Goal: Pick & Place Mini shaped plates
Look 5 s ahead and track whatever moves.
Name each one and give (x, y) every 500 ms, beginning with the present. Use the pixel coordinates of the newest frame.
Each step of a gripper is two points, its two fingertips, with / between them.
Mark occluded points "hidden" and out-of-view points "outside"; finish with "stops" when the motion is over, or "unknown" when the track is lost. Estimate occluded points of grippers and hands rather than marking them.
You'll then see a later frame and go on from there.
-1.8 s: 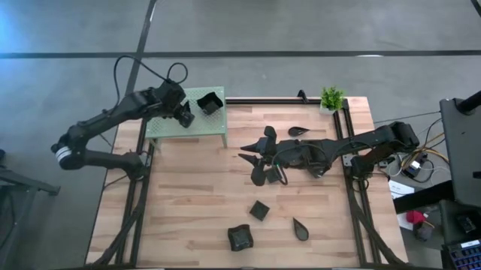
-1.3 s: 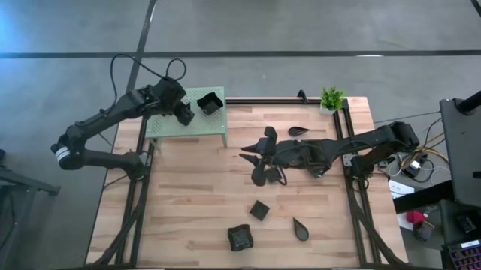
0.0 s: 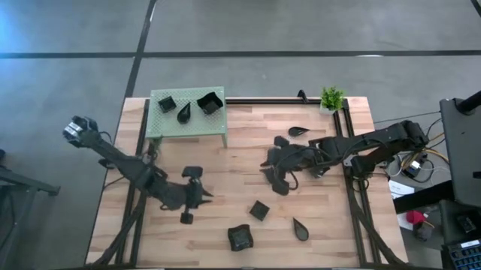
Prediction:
black wavy square plate: (240, 237) (240, 237) (240, 237) (240, 237) (240, 237) (242, 236) (242, 232) (237, 217) (230, 205) (226, 199) (225, 195)
robot's left gripper: (213, 197)/(212, 201) (218, 206)/(218, 210) (216, 211)/(215, 215) (216, 212)/(215, 216) (216, 212)/(215, 216) (216, 212)/(215, 216) (216, 212)/(215, 216) (218, 207)/(217, 211) (225, 195)/(225, 199) (225, 188)/(225, 192) (222, 186)/(222, 187)
robot's right gripper: (260, 171)/(260, 168) (257, 206)/(256, 203) (246, 228)/(245, 225) (241, 230)/(240, 227) (241, 226)/(240, 224) (244, 225)/(244, 223) (244, 224)/(244, 224) (240, 204)/(240, 204) (234, 193)/(234, 193) (231, 186)/(231, 186) (230, 185)/(230, 185)

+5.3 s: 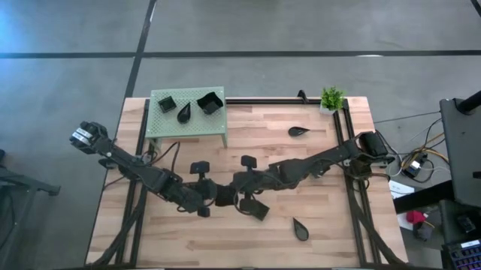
black wavy square plate: (225, 195) (224, 189) (222, 175) (217, 149) (213, 122) (209, 101) stops
robot's left gripper: (222, 187)/(222, 187) (222, 187)/(222, 187) (217, 165)/(217, 165) (204, 114)/(204, 114) (197, 95)/(197, 95) (203, 94)/(203, 94) (203, 93)/(203, 94) (199, 90)/(202, 92) (199, 107)/(200, 111) (210, 161)/(209, 164) (219, 187)/(218, 190)
robot's right gripper: (230, 185)/(230, 185) (230, 186)/(231, 179) (243, 180)/(243, 170) (247, 176)/(247, 167) (247, 175)/(247, 168) (247, 175)/(247, 167) (247, 172)/(247, 165) (248, 156)/(250, 149) (260, 153)/(262, 148) (266, 159)/(268, 155) (269, 186)/(269, 183)

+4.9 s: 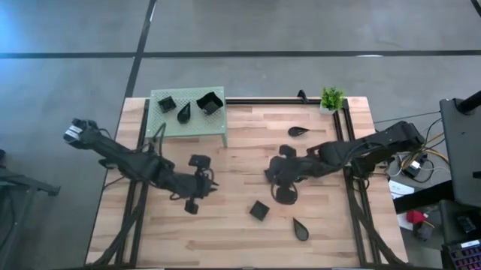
small black square dish: (259, 210) (259, 210) (259, 210) (257, 208) (255, 206) (250, 202) (236, 188) (230, 181) (229, 179) stops
robot's left gripper: (218, 185)/(217, 188) (219, 188)/(218, 191) (218, 188)/(218, 191) (218, 188)/(218, 192) (218, 188)/(218, 192) (218, 188)/(217, 192) (219, 181)/(219, 184) (221, 176)/(222, 179) stops
robot's right gripper: (268, 181)/(268, 177) (270, 203)/(270, 199) (263, 206)/(263, 203) (260, 208)/(261, 205) (260, 206)/(260, 206) (251, 195)/(251, 195) (240, 176)/(240, 176) (233, 175)/(233, 175) (232, 172)/(232, 172) stops

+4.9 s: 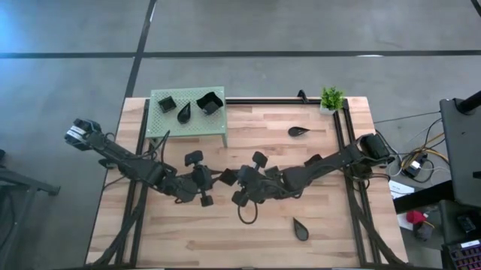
small black square dish: (228, 177) (228, 177) (228, 177) (227, 177) (225, 176) (218, 167) (189, 126) (169, 114) (155, 107) (156, 108) (161, 107)
robot's left gripper: (222, 172)/(223, 175) (223, 170)/(224, 174) (220, 169)/(222, 174) (221, 170)/(222, 174) (222, 171)/(222, 172) (214, 161)/(214, 161) (183, 124)/(183, 124) (158, 110)/(158, 110) (151, 109)/(151, 109) (153, 112)/(153, 112) (158, 110)/(158, 110)

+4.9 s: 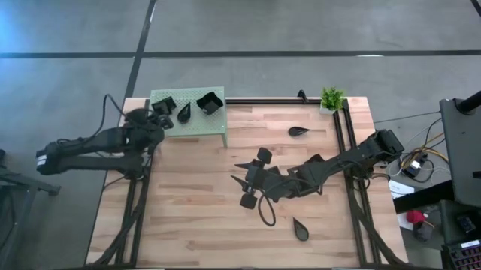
robot's left gripper: (160, 112)/(160, 112) (155, 107)/(155, 107) (160, 106)/(160, 106) (161, 105)/(161, 105) (160, 105)/(162, 105) (161, 101)/(164, 101) (176, 109)/(177, 109) (193, 135)/(193, 135) (204, 162)/(204, 162) (209, 169)/(209, 169) (209, 169)/(209, 169)
robot's right gripper: (232, 175)/(235, 166) (232, 175)/(235, 166) (232, 175)/(235, 166) (232, 175)/(235, 165) (232, 175)/(235, 165) (232, 175)/(236, 165) (247, 166)/(249, 162) (266, 162)/(266, 162) (284, 173)/(284, 173) (298, 176)/(299, 176) (303, 175)/(308, 172)

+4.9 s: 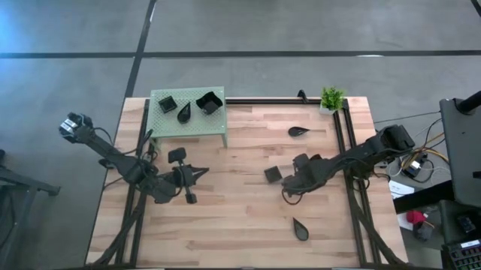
black wavy square plate: (316, 165) (316, 165) (316, 165) (316, 166) (303, 161) (253, 172) (236, 185) stops
robot's left gripper: (209, 169)/(209, 169) (209, 169)/(209, 169) (209, 169)/(209, 169) (209, 171)/(209, 171) (209, 170)/(209, 170) (209, 171)/(209, 171) (209, 171)/(209, 171) (209, 171)/(209, 171) (209, 171)/(209, 171) (212, 173)/(212, 173) (225, 176)/(225, 176)
robot's right gripper: (302, 175)/(306, 173) (306, 174)/(312, 171) (308, 174)/(312, 172) (309, 173)/(309, 173) (286, 171)/(286, 171) (250, 182)/(250, 182) (237, 195)/(237, 195) (238, 197)/(238, 197) (238, 199)/(236, 196) (240, 201)/(239, 197) (249, 207)/(248, 203)

